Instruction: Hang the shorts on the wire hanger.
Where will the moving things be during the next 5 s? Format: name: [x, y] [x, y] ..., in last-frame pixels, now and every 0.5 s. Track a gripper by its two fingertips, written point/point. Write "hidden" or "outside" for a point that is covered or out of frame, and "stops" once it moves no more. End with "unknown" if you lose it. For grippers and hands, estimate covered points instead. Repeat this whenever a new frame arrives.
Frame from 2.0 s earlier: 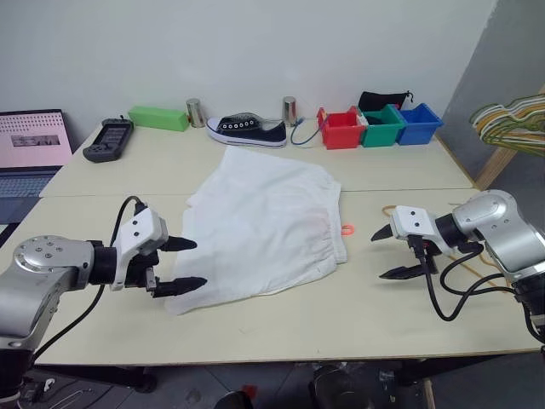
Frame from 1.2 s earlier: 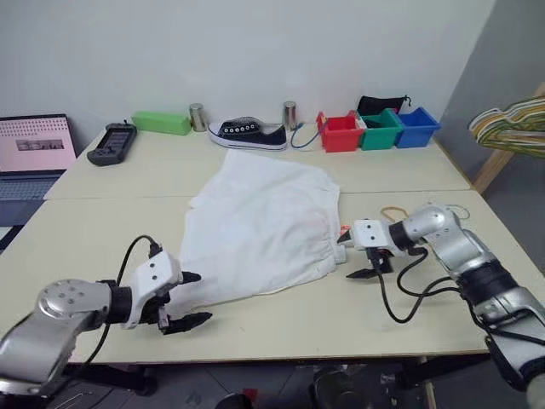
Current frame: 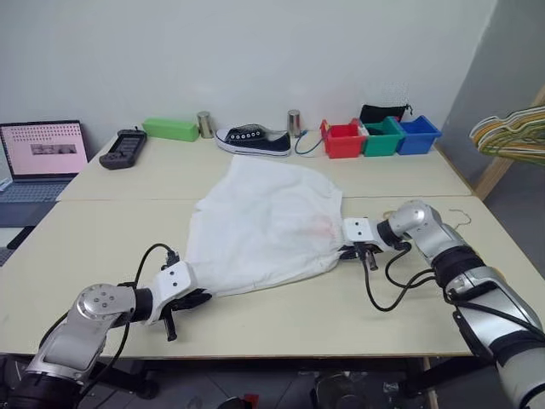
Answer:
white shorts: [262, 228] [272, 260] [269, 263] [265, 266] [262, 268] [262, 268] [257, 271] stops
yellow wire hanger: [446, 245] [449, 244] [442, 241] [436, 238] [433, 235] [439, 231] [399, 187] [316, 147] [293, 152] stops
left gripper: [209, 293]/[212, 297] [186, 323]/[190, 328] [241, 286]/[246, 305] [296, 249]/[302, 282] [332, 230]/[338, 272] [331, 228]/[338, 269] [281, 181]/[295, 214] [242, 141]/[256, 172] [250, 172]/[255, 197] [251, 184]/[254, 201] [252, 196]/[253, 204]
right gripper: [338, 250]/[339, 257] [349, 308]/[349, 318] [394, 289]/[393, 297] [440, 270]/[438, 277] [468, 258]/[465, 264] [470, 253]/[468, 258] [434, 208]/[433, 214] [367, 147]/[367, 152] [347, 148]/[347, 153] [346, 146]/[346, 150] [345, 144]/[345, 148]

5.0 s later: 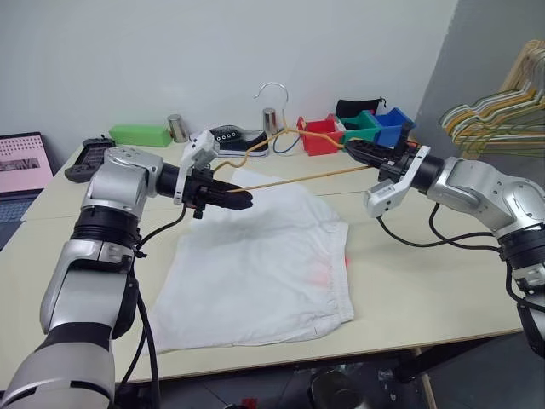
yellow wire hanger: [290, 153] [291, 153] [291, 147] [292, 147] [291, 149] [291, 151] [299, 164] [307, 178] [313, 187] [332, 193] [362, 204]
left gripper: [252, 196]/[253, 204] [255, 193]/[255, 202] [258, 193]/[258, 201] [258, 194]/[259, 201] [256, 197]/[257, 203] [255, 199]/[256, 204] [261, 189]/[262, 194] [267, 179]/[267, 185] [270, 178]/[268, 184] [263, 164]/[268, 182] [249, 145]/[265, 183]
right gripper: [345, 144]/[345, 148] [347, 145]/[347, 149] [351, 135]/[351, 140] [353, 134]/[353, 139] [353, 133]/[353, 139] [353, 133]/[353, 138] [360, 143]/[354, 164] [366, 153]/[355, 191] [365, 169]/[364, 188] [379, 194]/[380, 202] [401, 225]/[400, 231]

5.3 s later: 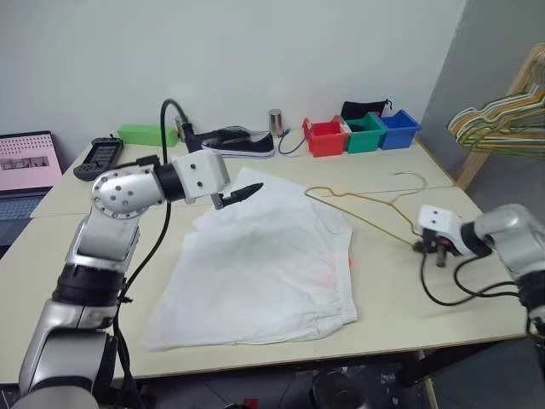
white shorts: [260, 269] [271, 265] [282, 263] [290, 261] [291, 259] [286, 259] [279, 257] [266, 255] [254, 252] [241, 256] [237, 258]
yellow wire hanger: [380, 210] [422, 285] [428, 305] [436, 311] [434, 312] [406, 307] [374, 283] [343, 245] [312, 206] [288, 201] [282, 201]
left gripper: [241, 133]/[264, 183] [251, 206]/[271, 249] [255, 224]/[275, 266] [257, 226]/[277, 268] [258, 225]/[277, 268] [259, 224]/[278, 267] [260, 214]/[276, 256] [264, 189]/[270, 232] [268, 165]/[265, 208] [264, 172]/[259, 203] [257, 183]/[254, 200]
right gripper: [415, 244]/[413, 249] [450, 352]/[449, 358] [442, 381]/[442, 387] [438, 390]/[438, 396] [434, 393]/[434, 399] [410, 380]/[410, 386] [381, 342]/[381, 347] [365, 288]/[365, 293] [349, 234]/[348, 239] [336, 225]/[335, 231] [331, 223]/[330, 230]

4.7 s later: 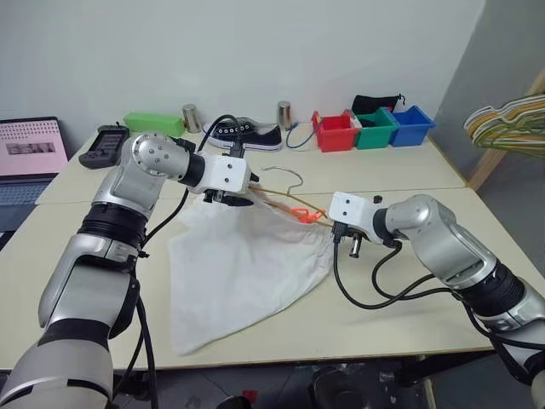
white shorts: [238, 258] [236, 258] [237, 264] [233, 258] [233, 258] [241, 261] [249, 264] [252, 265] [254, 267] [268, 264] [302, 251]
yellow wire hanger: [282, 202] [282, 201] [278, 211] [278, 204] [278, 204] [269, 207] [260, 209] [260, 207] [261, 211] [269, 214] [287, 204]
left gripper: [259, 180]/[254, 204] [256, 186]/[254, 198] [245, 201]/[244, 206] [241, 193]/[240, 199] [241, 193]/[240, 199] [233, 198]/[233, 204] [225, 203]/[225, 209] [223, 199]/[224, 205] [223, 204]/[224, 210] [231, 207]/[230, 213] [264, 204]/[262, 210]
right gripper: [332, 226]/[331, 231] [330, 222]/[329, 230] [358, 201]/[347, 224] [318, 239]/[313, 245] [316, 236]/[315, 240] [327, 231]/[326, 235] [337, 223]/[336, 227] [344, 234]/[343, 237] [346, 235]/[345, 238] [338, 224]/[337, 227] [320, 204]/[318, 208]

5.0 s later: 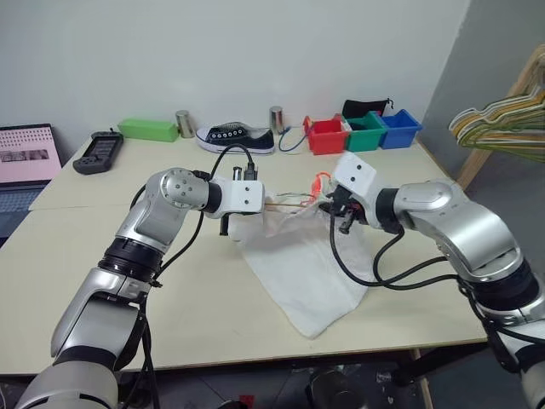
white shorts: [302, 251] [305, 255] [307, 255] [307, 252] [308, 251] [331, 242] [368, 228] [464, 209] [485, 223] [489, 227] [492, 230]
yellow wire hanger: [287, 204] [292, 207] [293, 210] [294, 209] [304, 207] [356, 208] [438, 207] [538, 175] hidden hidden hidden
left gripper: [264, 204]/[262, 210] [266, 202]/[264, 208] [264, 204]/[262, 210] [264, 202]/[262, 208] [268, 187]/[266, 210] [289, 171]/[294, 208] [324, 168]/[339, 209] [385, 126]/[404, 171] [401, 117]/[422, 164] [389, 124]/[409, 169] [378, 131]/[396, 175]
right gripper: [320, 204]/[318, 208] [343, 210]/[333, 238] [344, 217]/[342, 234] [343, 222]/[342, 229] [344, 225]/[344, 230] [371, 236]/[370, 241] [417, 247]/[416, 252] [526, 222]/[525, 227] outside outside outside

